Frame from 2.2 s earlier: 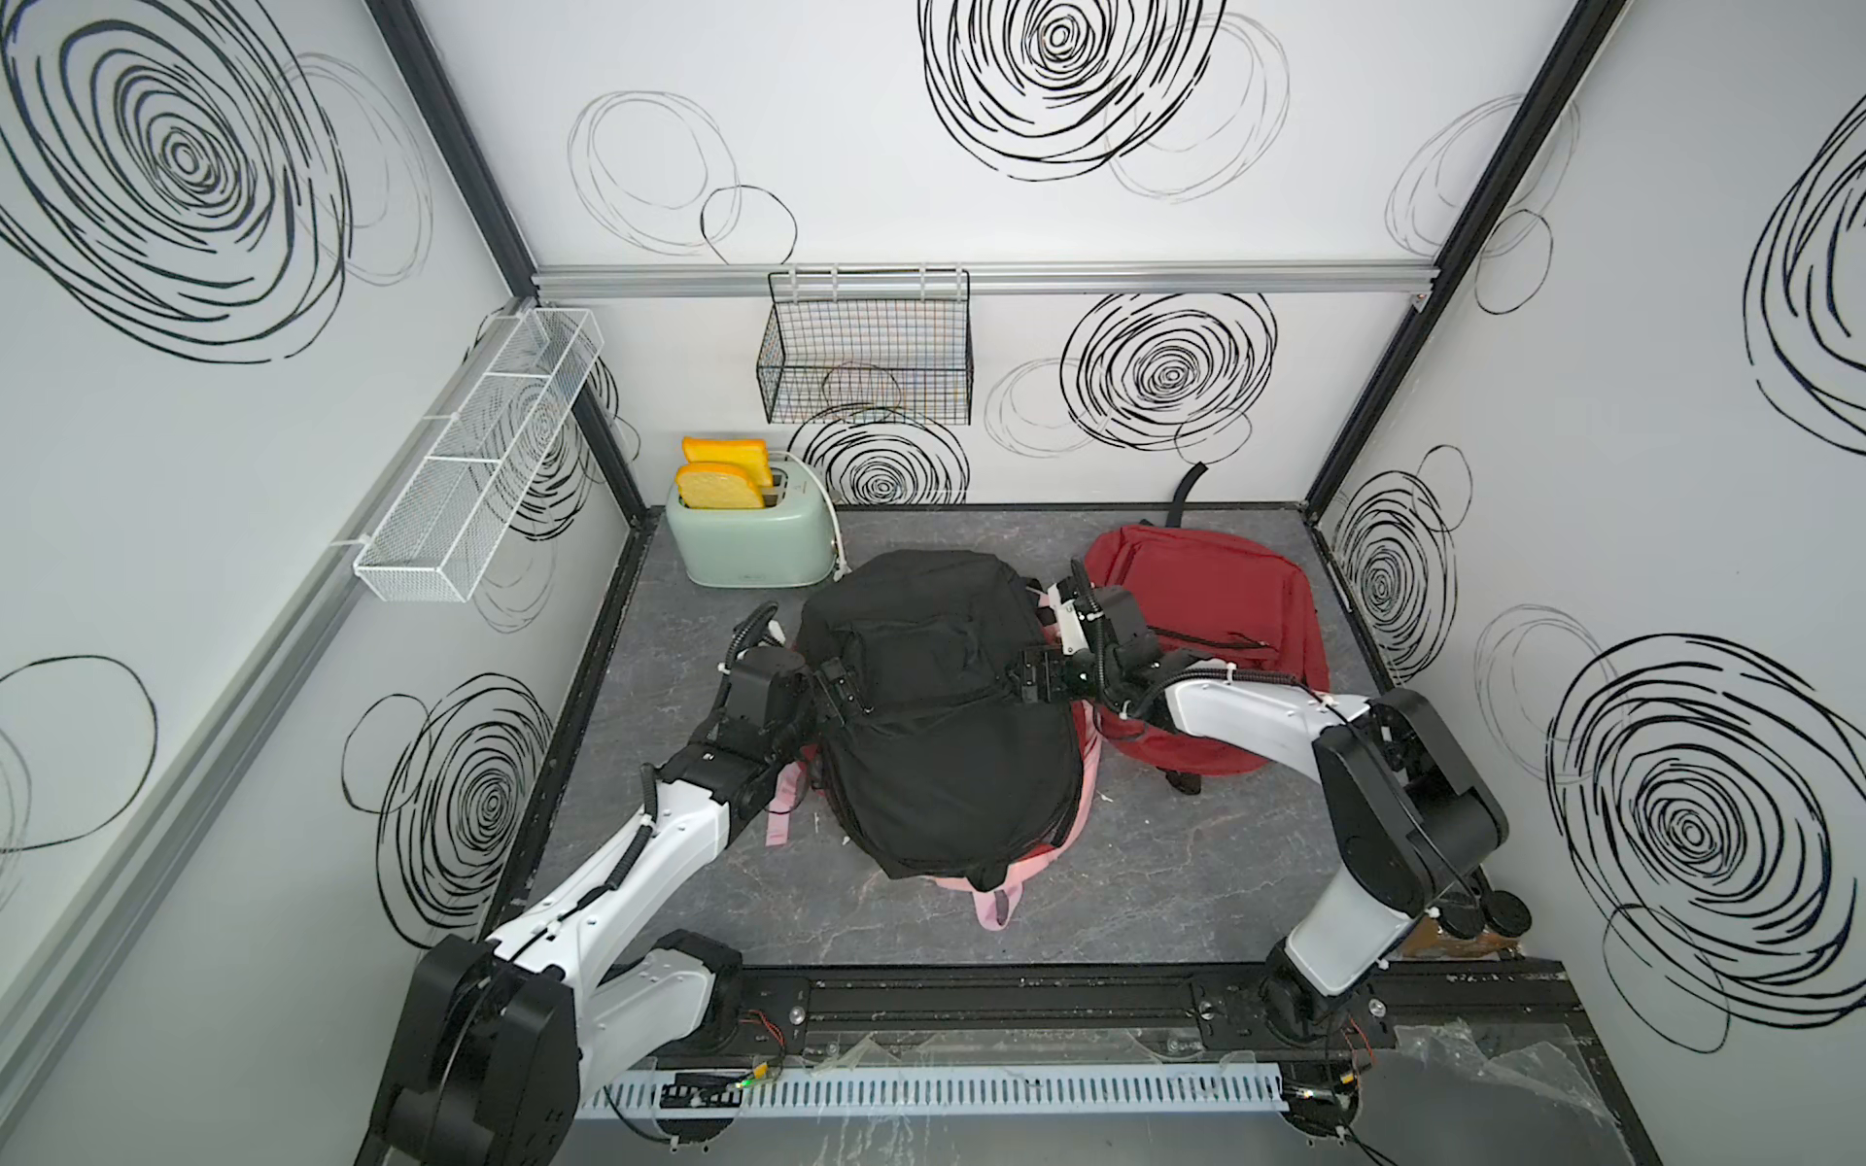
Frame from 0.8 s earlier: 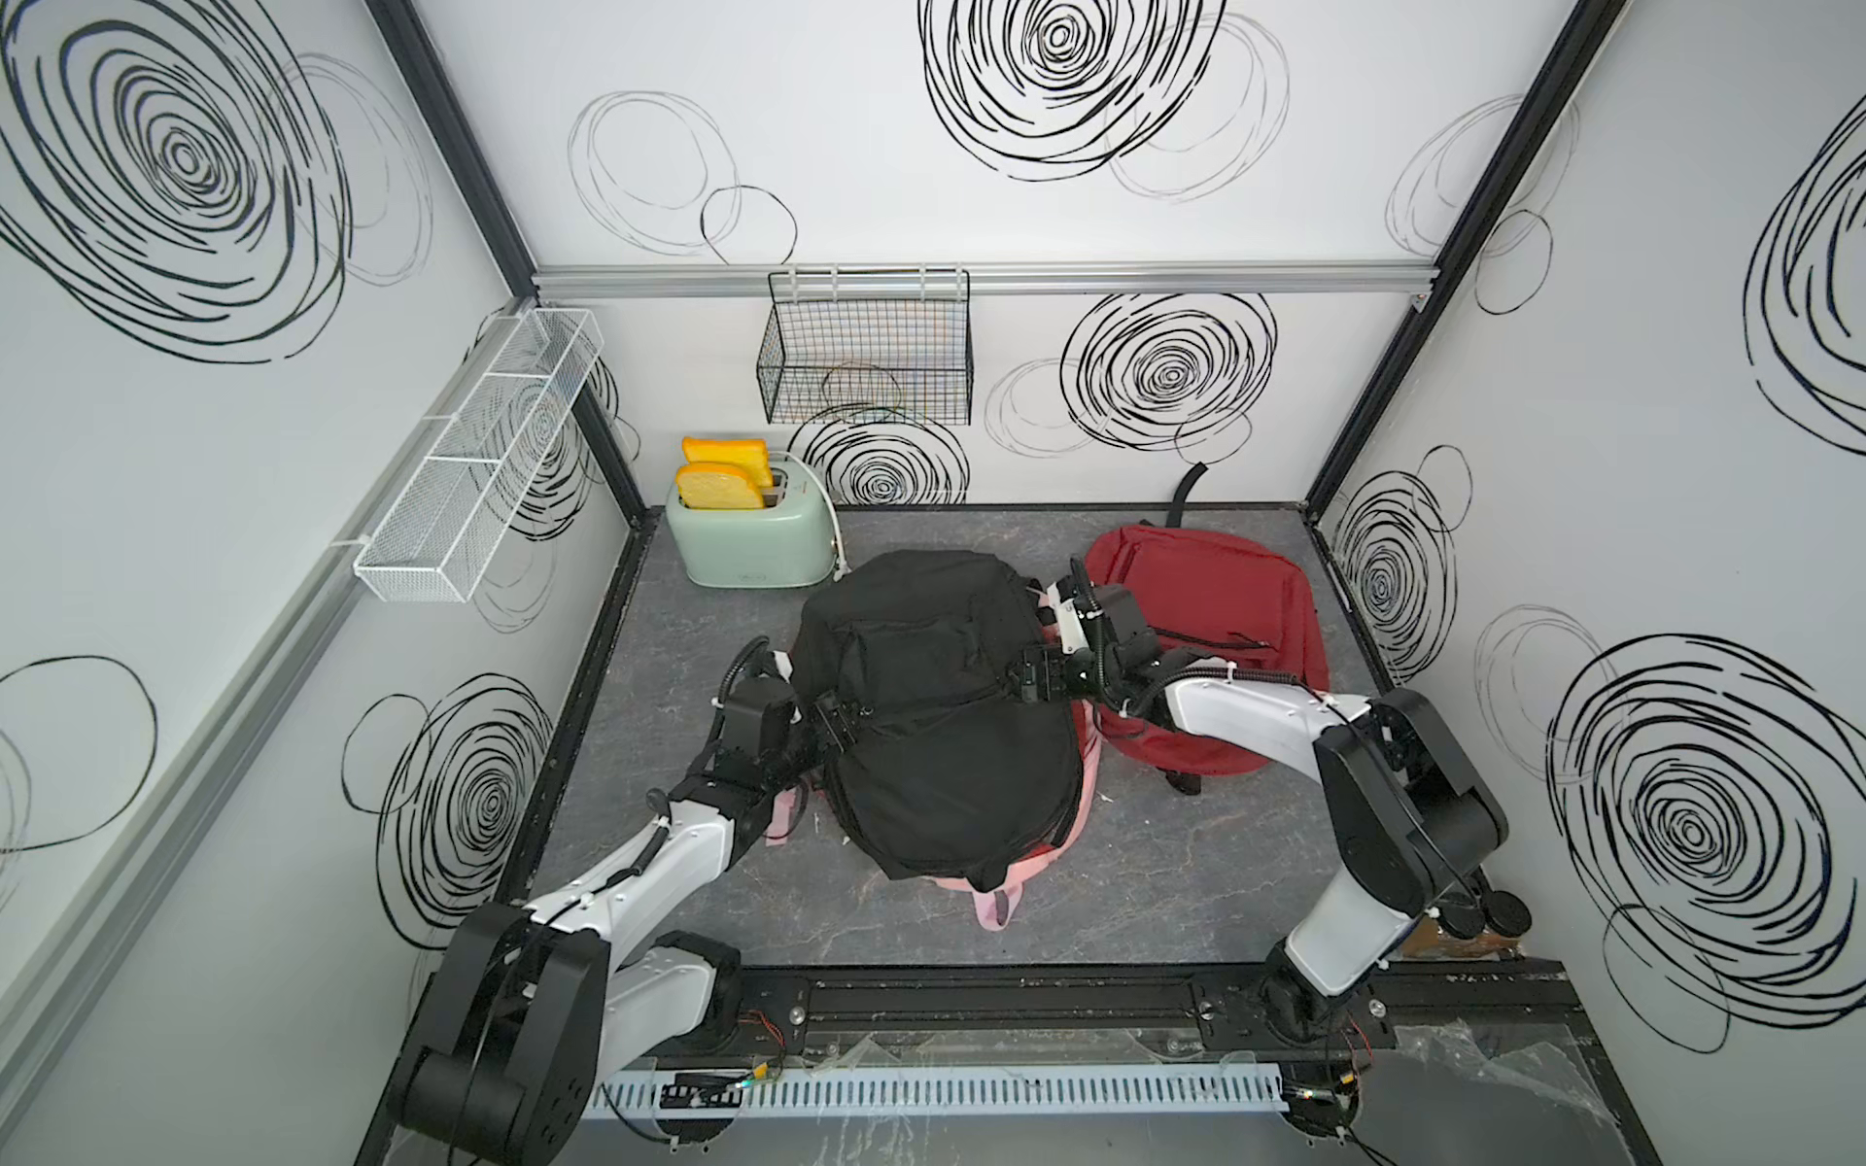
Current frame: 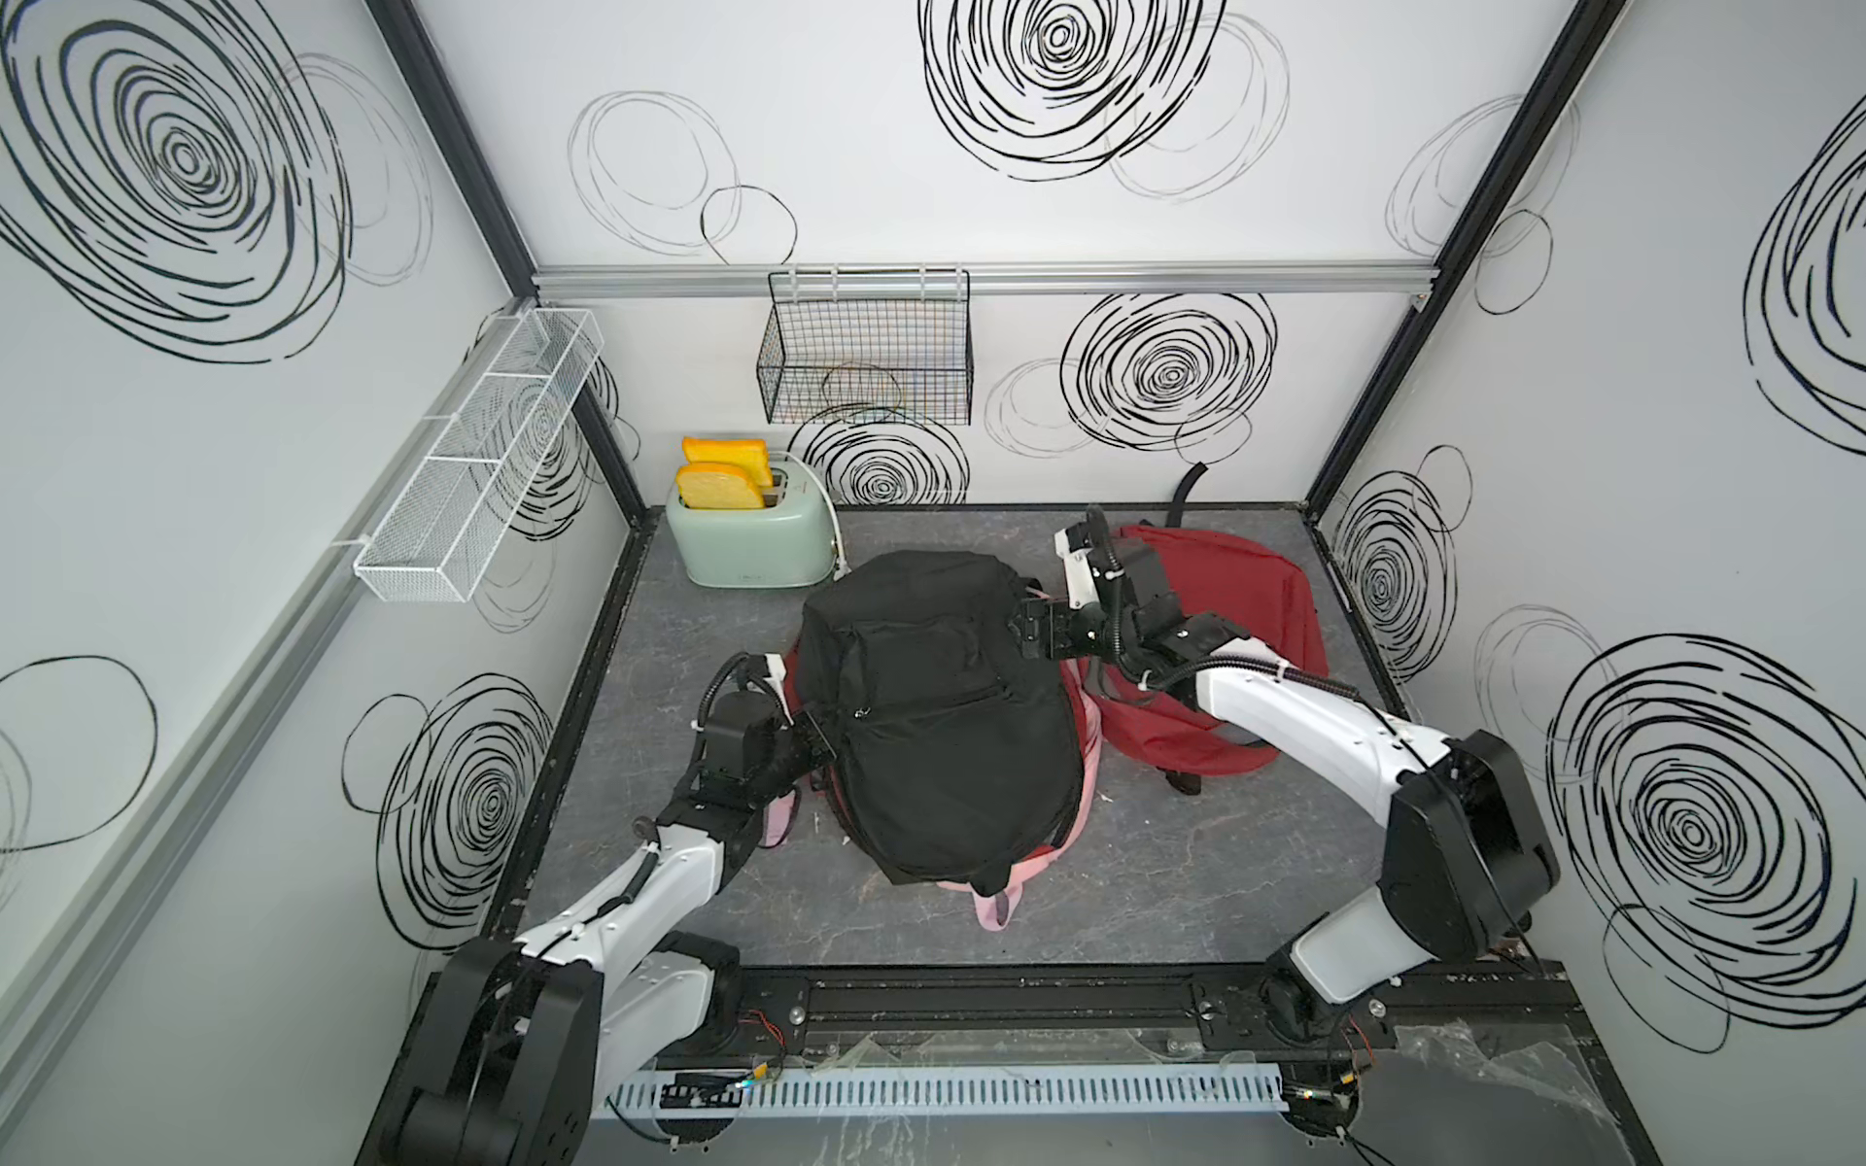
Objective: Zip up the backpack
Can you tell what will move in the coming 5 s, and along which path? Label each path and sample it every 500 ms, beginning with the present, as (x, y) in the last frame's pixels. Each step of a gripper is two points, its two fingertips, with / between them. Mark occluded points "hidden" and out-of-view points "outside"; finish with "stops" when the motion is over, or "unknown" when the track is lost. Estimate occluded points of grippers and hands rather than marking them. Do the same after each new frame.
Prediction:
robot's right gripper: (1005, 624)/(1064, 619) (888, 684)/(931, 670) (860, 694)/(896, 685) (850, 698)/(880, 692) (855, 698)/(867, 696) (873, 697)/(875, 697) (901, 688)/(903, 687) (942, 676)/(943, 676) (988, 663)/(989, 662) (1009, 648)/(1031, 647) (1041, 635)/(1077, 638)

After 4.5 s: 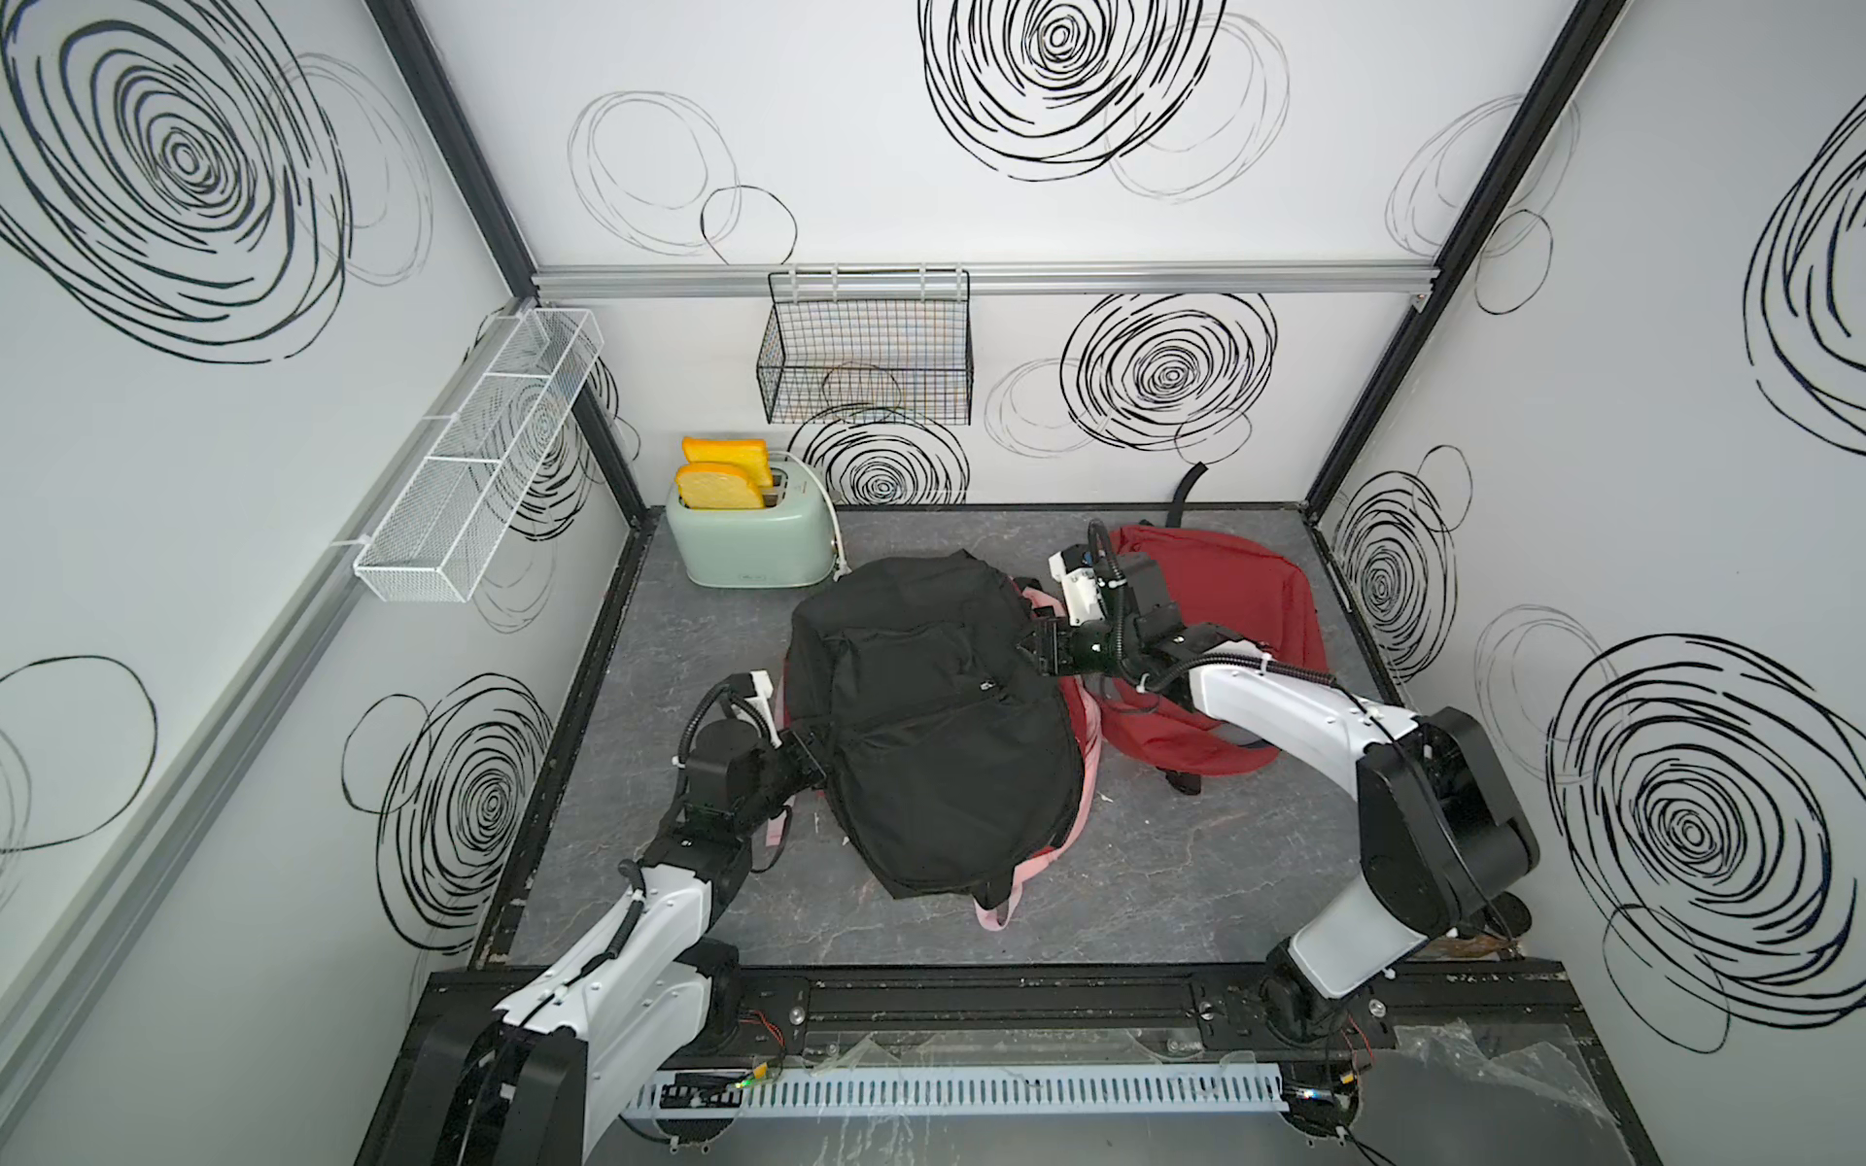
black backpack: (936, 720) (936, 720) (934, 720) (931, 714) (988, 647) (1099, 605) (1162, 601) (1193, 621) (1203, 637) stops
robot's left gripper: (832, 718)/(836, 716) (831, 719)/(836, 717) (831, 720)/(836, 718) (825, 721)/(836, 716) (802, 728)/(847, 705) (796, 730)/(842, 705) stops
robot's right gripper: (1011, 645)/(1038, 644) (1040, 637)/(1076, 640) (1003, 666)/(1034, 665) (1011, 658)/(1015, 658) (1080, 586)/(1085, 586) (1216, 541)/(1221, 543) (1271, 566)/(1276, 568) (1297, 573)/(1326, 590) (1169, 566)/(1215, 580) (1102, 662)/(1141, 672) (1043, 645)/(1081, 648)

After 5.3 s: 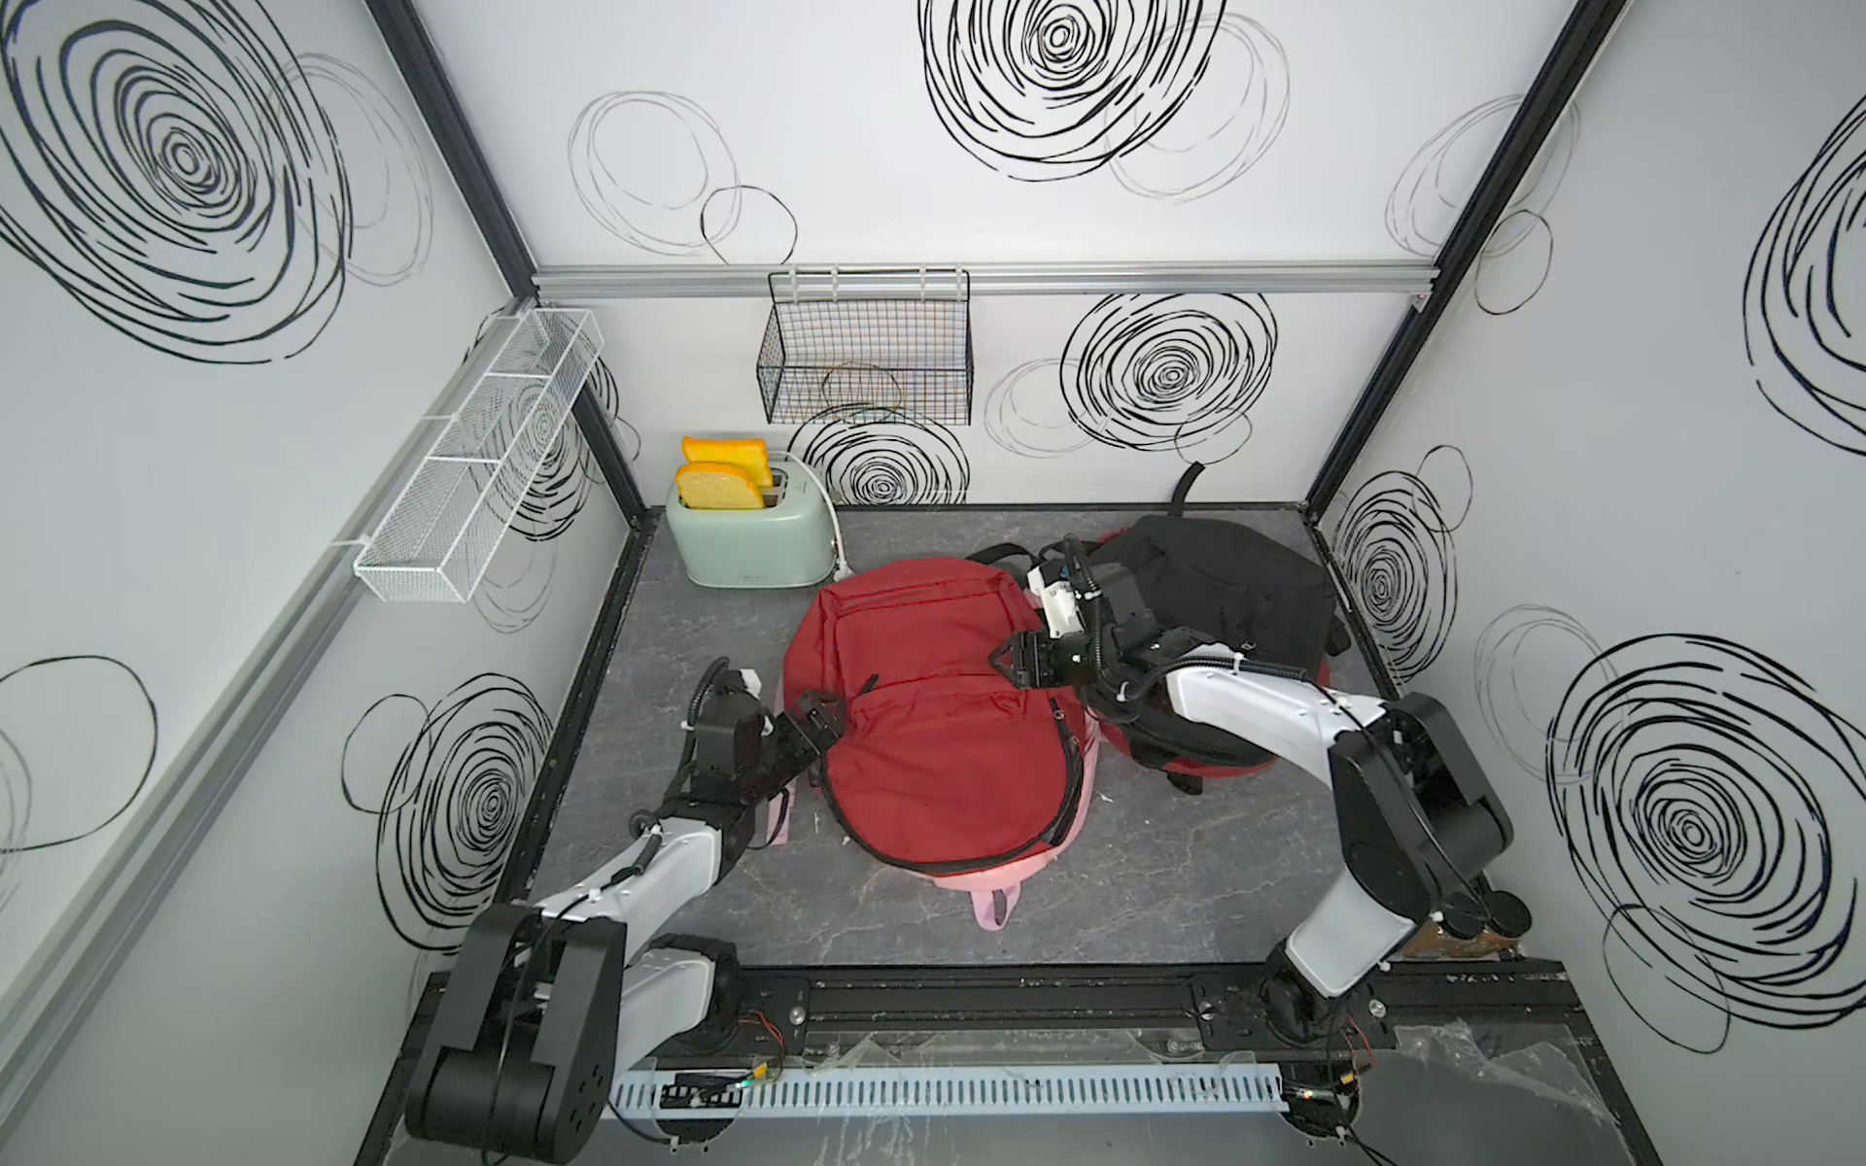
robot's left gripper: (802, 734)/(843, 698) (838, 710)/(842, 706) stops
robot's right gripper: (992, 658)/(1025, 657) (963, 664)/(993, 662) (912, 657)/(924, 654) (890, 691)/(897, 689) (883, 654)/(885, 654) (872, 657)/(888, 652) (865, 664)/(891, 657) (864, 675)/(890, 669) (862, 696)/(872, 695) (878, 692)/(880, 692) (912, 680)/(914, 680)

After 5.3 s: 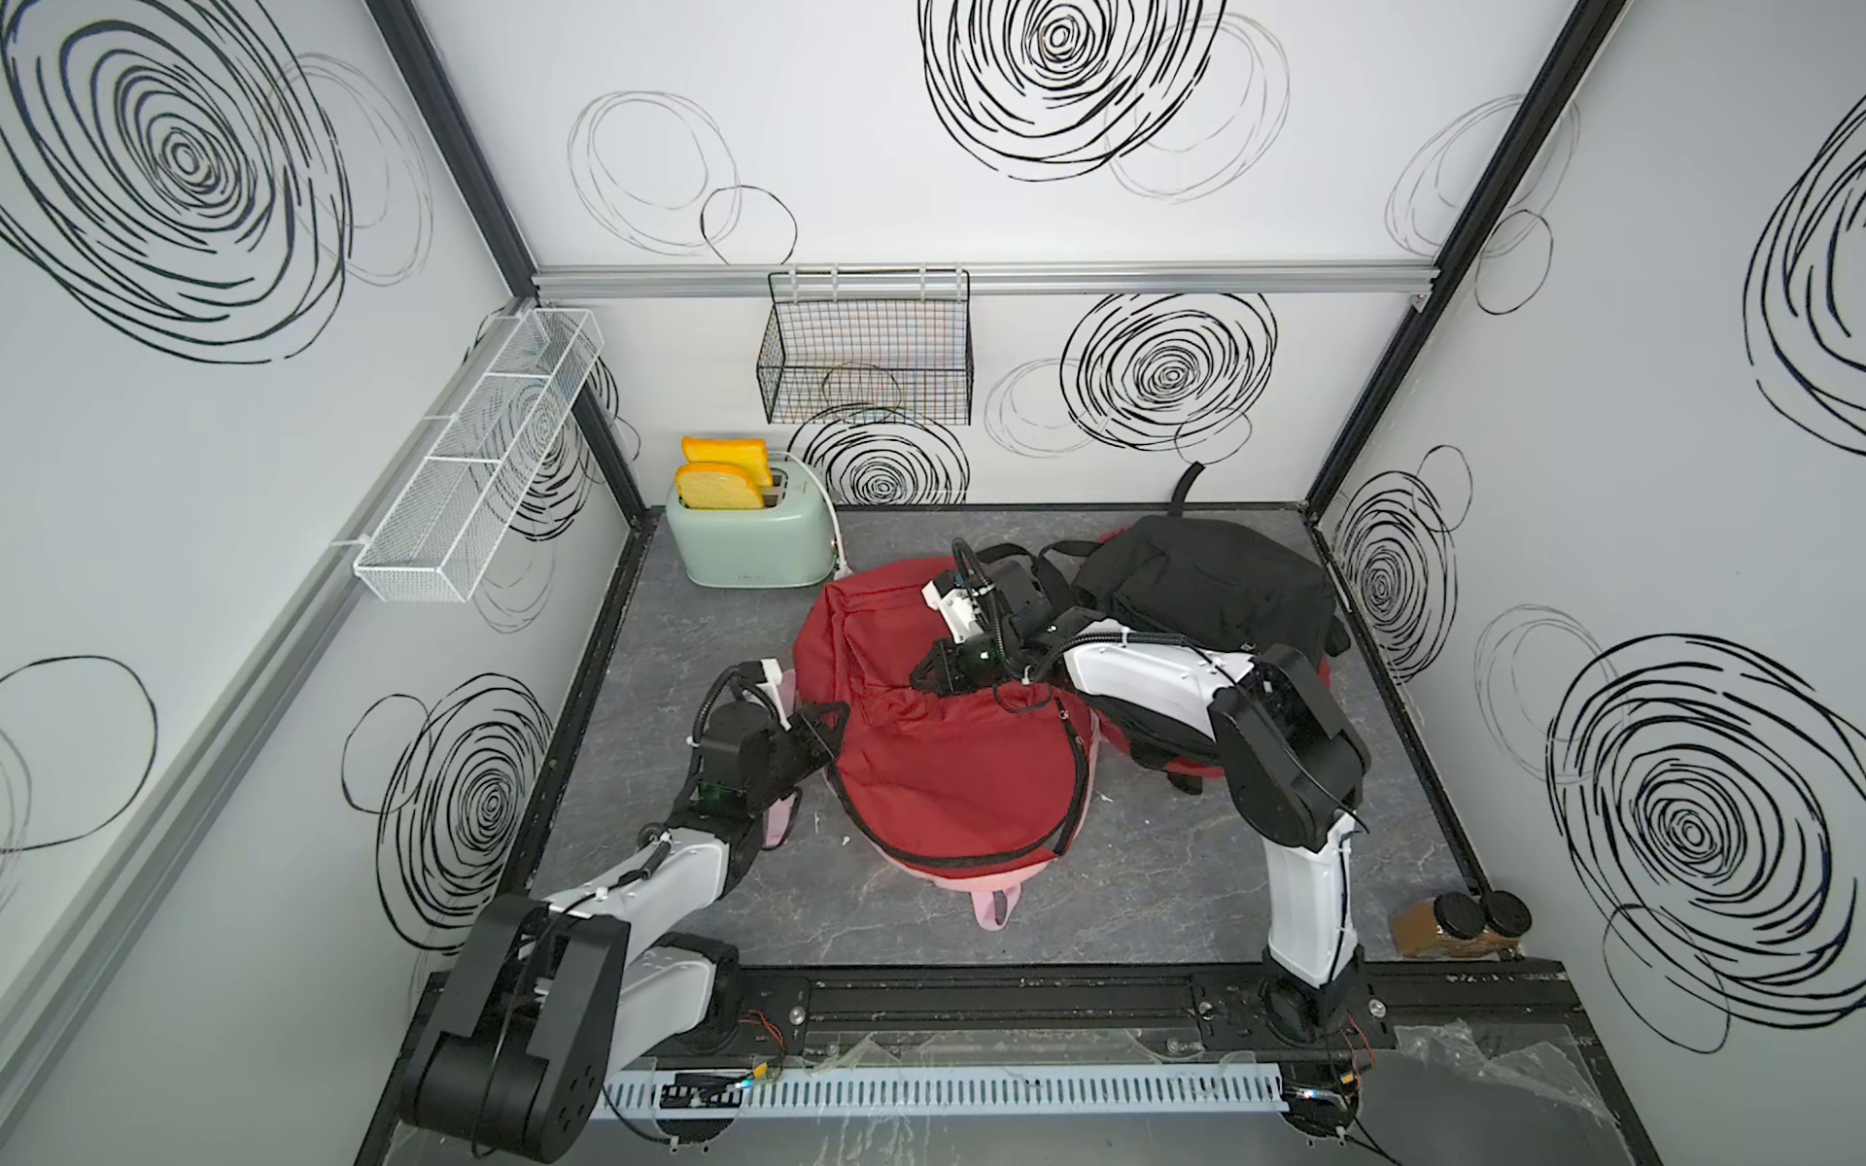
robot's right gripper: (916, 677)/(918, 677) (872, 700)/(874, 699) (863, 701)/(864, 701) (879, 695)/(880, 695) (936, 673)/(938, 673) (987, 663)/(989, 663) (1018, 656)/(1021, 656) (1037, 608)/(1066, 613) (1023, 627)/(1051, 632) (1016, 636)/(1018, 636) (1000, 605)/(1002, 605)

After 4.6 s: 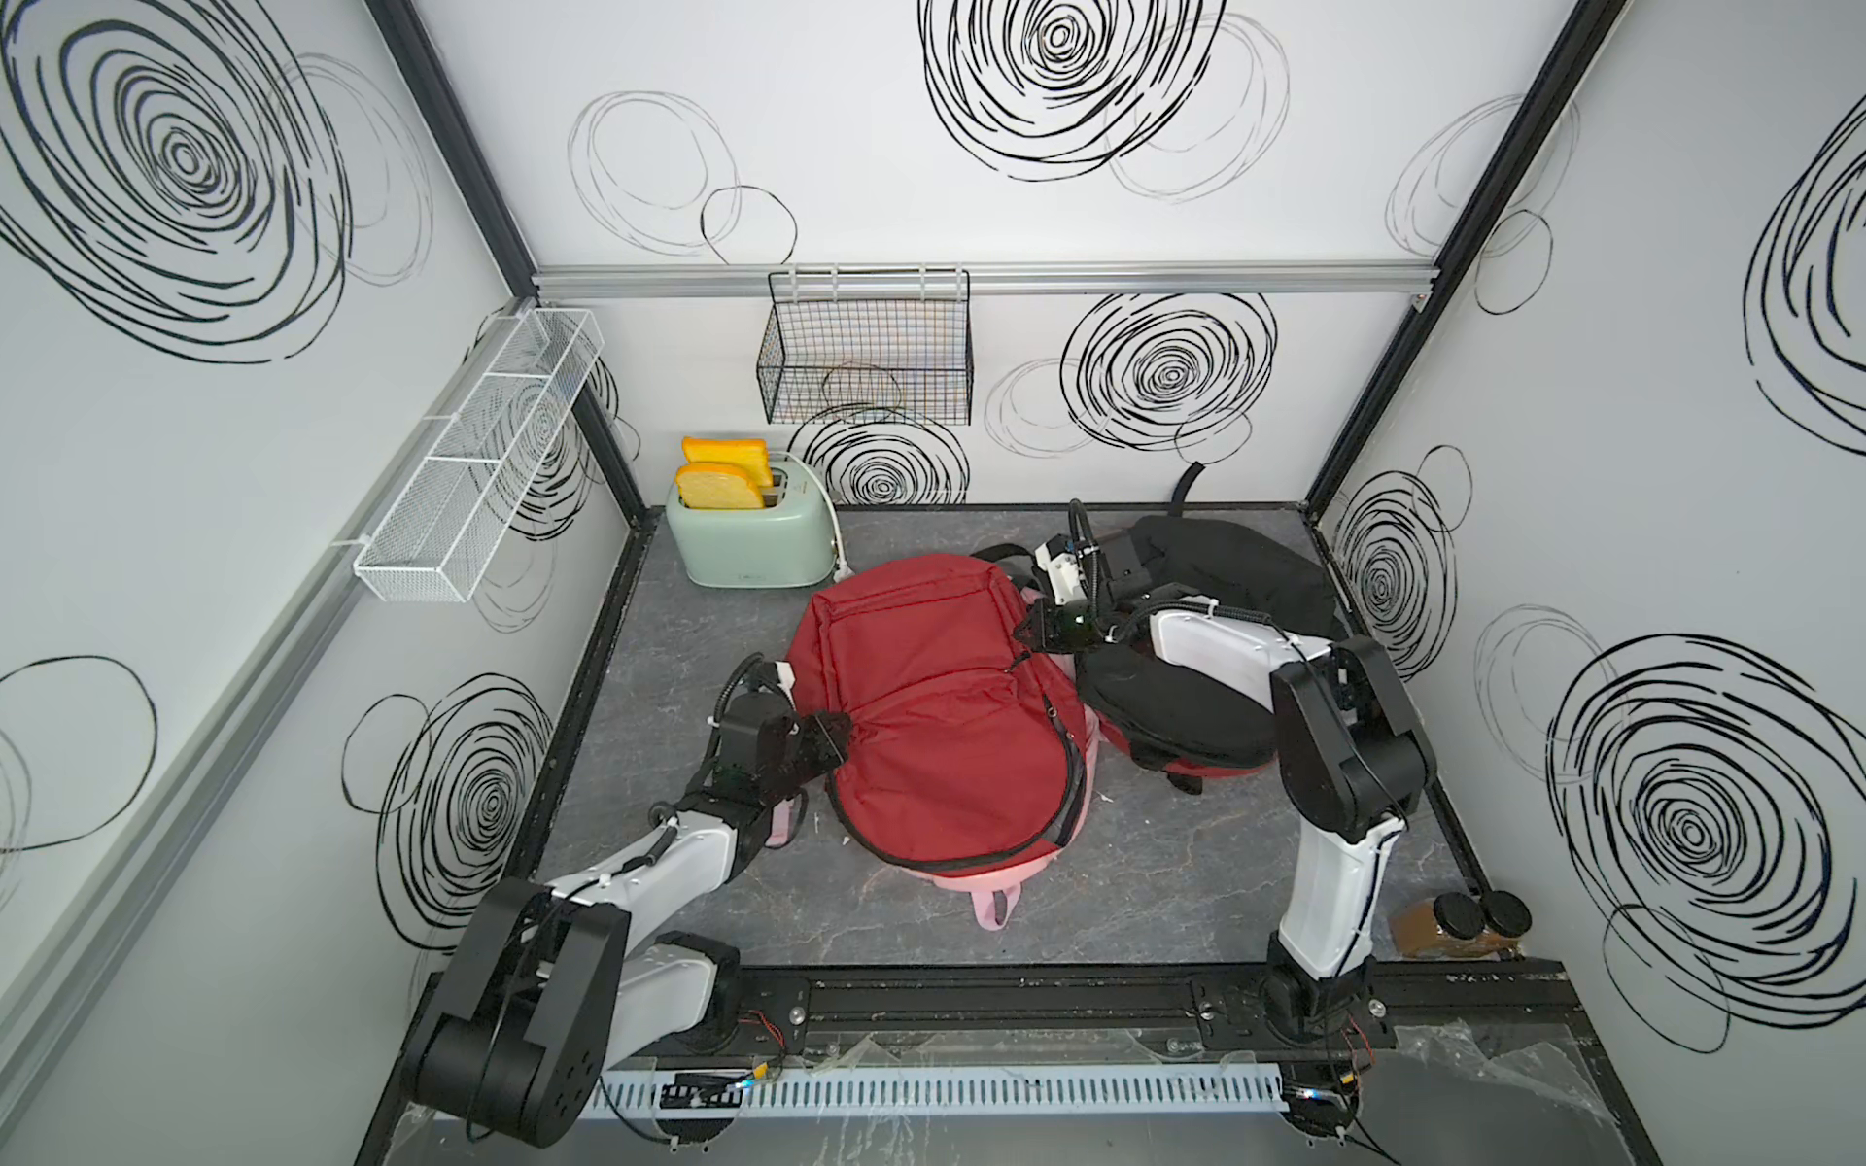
red backpack: (942, 711) (935, 676) (1126, 552) (1169, 566) (1189, 588) (1207, 609) stops
robot's left gripper: (843, 717)/(847, 715) (808, 709)/(847, 693) (801, 707)/(839, 689) (799, 702)/(836, 686) (792, 705)/(831, 688) (788, 708)/(830, 688) (783, 726)/(826, 699) stops
robot's right gripper: (1013, 635)/(1015, 635) (1002, 577)/(1004, 577) (1237, 472)/(1238, 473) (1289, 525)/(1292, 526) (1336, 568)/(1337, 569) (1314, 548)/(1351, 572) (1100, 608)/(1134, 617) (1124, 652)/(1157, 667) (1140, 654)/(1172, 670) (1121, 617)/(1159, 627) (1041, 647)/(1081, 645)

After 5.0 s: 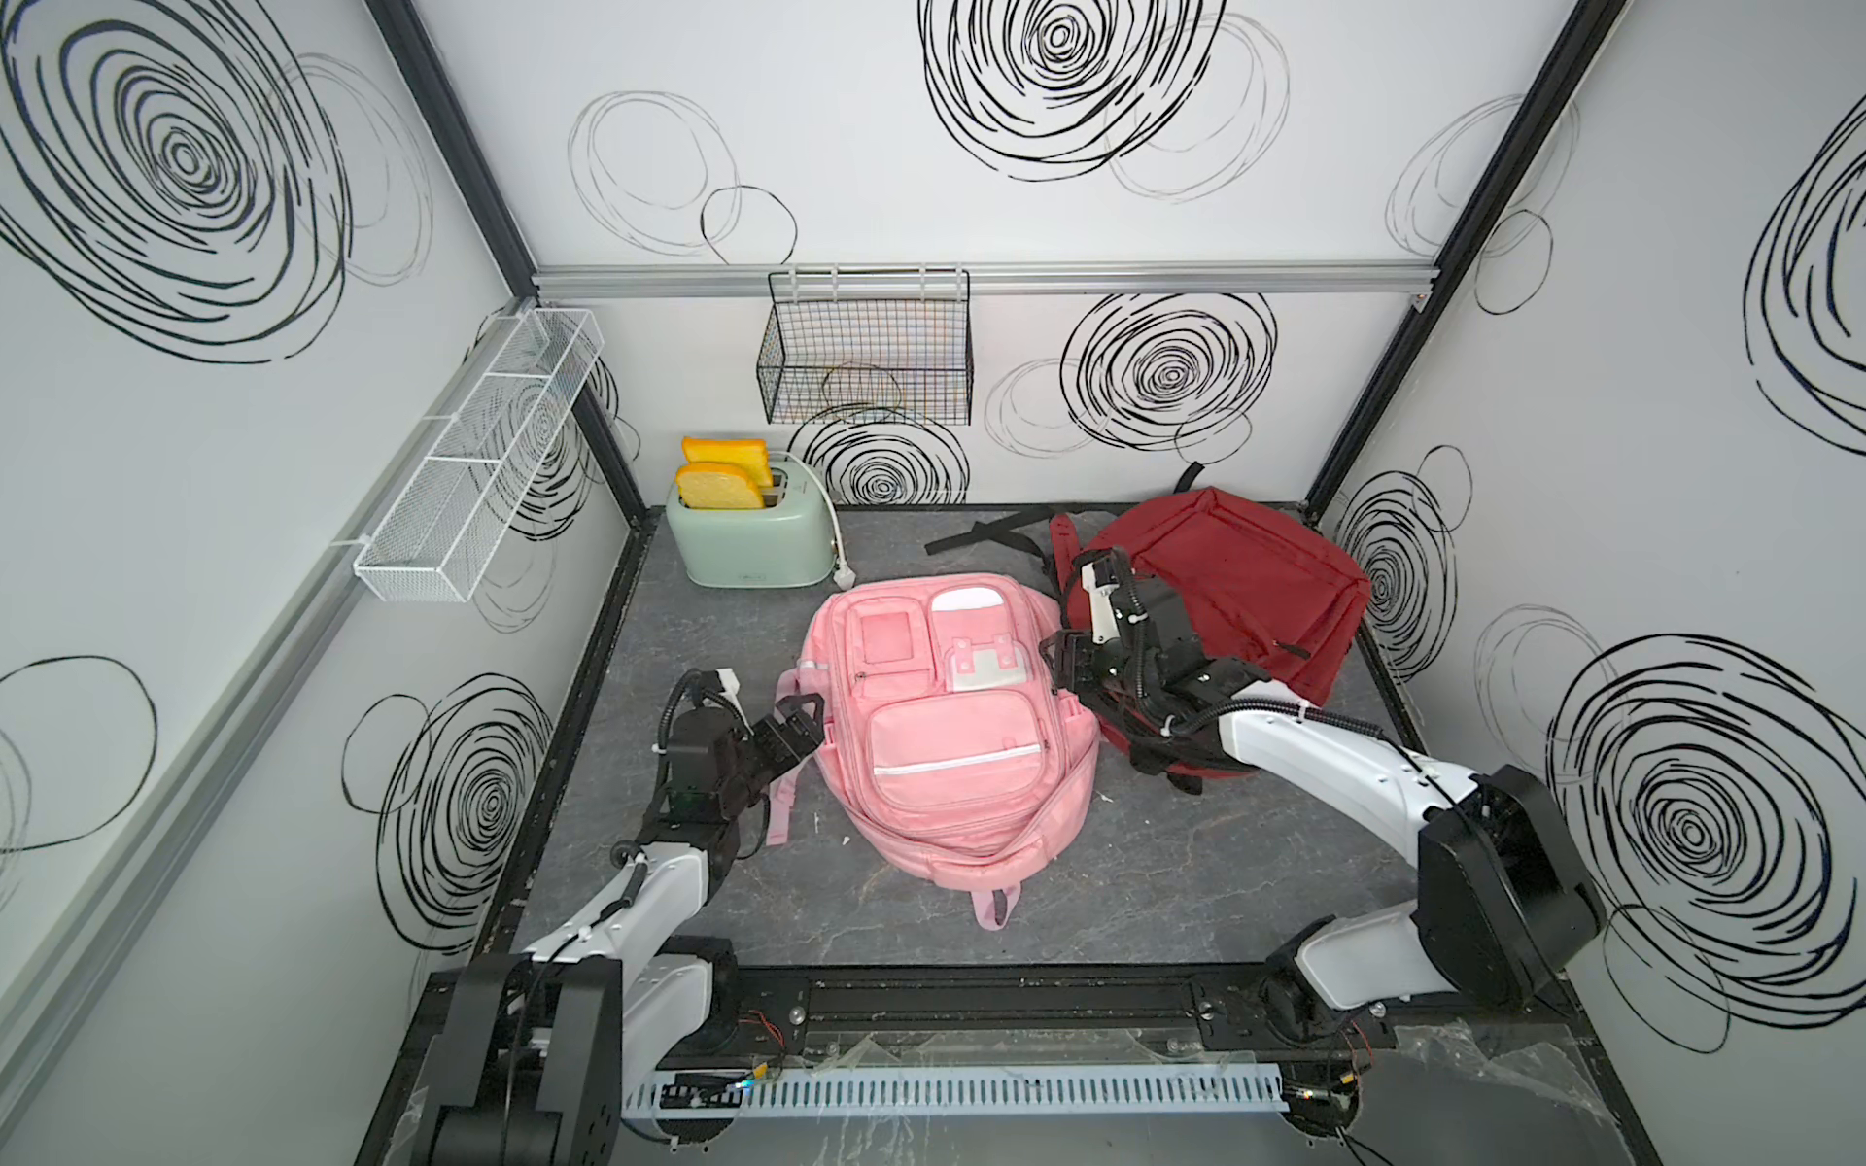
robot's left gripper: (777, 725)/(820, 696) (779, 732)/(821, 702) (800, 737)/(840, 709) (815, 734)/(854, 708) (830, 736)/(863, 715) (848, 730)/(854, 726) (844, 724)/(850, 721) (826, 735)/(846, 723) (793, 726)/(838, 695) (777, 725)/(820, 687) (796, 723)/(832, 690)
robot's right gripper: (1041, 647)/(1081, 645) (1030, 656)/(1068, 654) (1009, 683)/(1044, 680) (1001, 700)/(1034, 698) (1002, 698)/(1036, 695) (995, 703)/(1027, 700) (985, 705)/(1015, 700) stops

